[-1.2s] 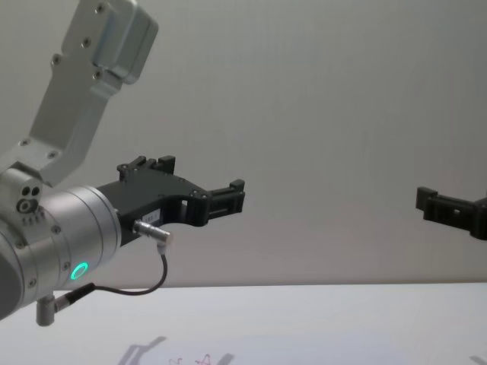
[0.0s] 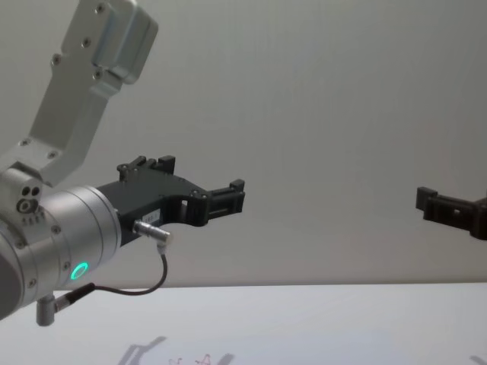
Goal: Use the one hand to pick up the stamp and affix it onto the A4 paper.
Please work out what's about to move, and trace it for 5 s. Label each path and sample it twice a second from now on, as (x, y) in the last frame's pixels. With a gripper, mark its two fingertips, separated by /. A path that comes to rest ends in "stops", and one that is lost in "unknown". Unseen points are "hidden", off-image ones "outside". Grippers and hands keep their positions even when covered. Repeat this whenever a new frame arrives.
right gripper: (422, 198)/(485, 175) (426, 200)/(485, 177) outside outside outside outside outside outside outside outside (376, 306)/(396, 298)

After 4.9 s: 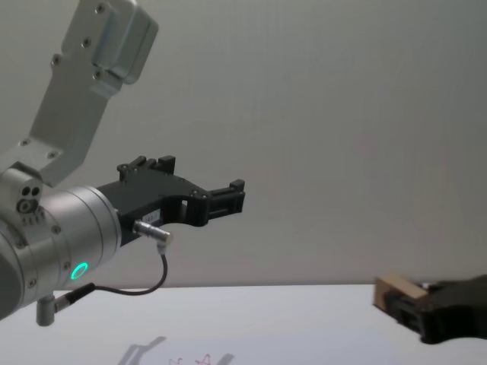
wooden block stamp: (400, 298) (355, 332) (341, 363) (337, 342) (342, 286) (392, 252) (454, 276) (480, 314) (485, 344) (485, 354) (485, 363)
right gripper: (389, 301)/(409, 294) (345, 335)/(365, 330) (336, 363)/(357, 363) (334, 343)/(355, 341) (333, 288)/(353, 281) (381, 256)/(401, 248) (445, 281)/(462, 274) (473, 309)/(485, 301) outside outside outside

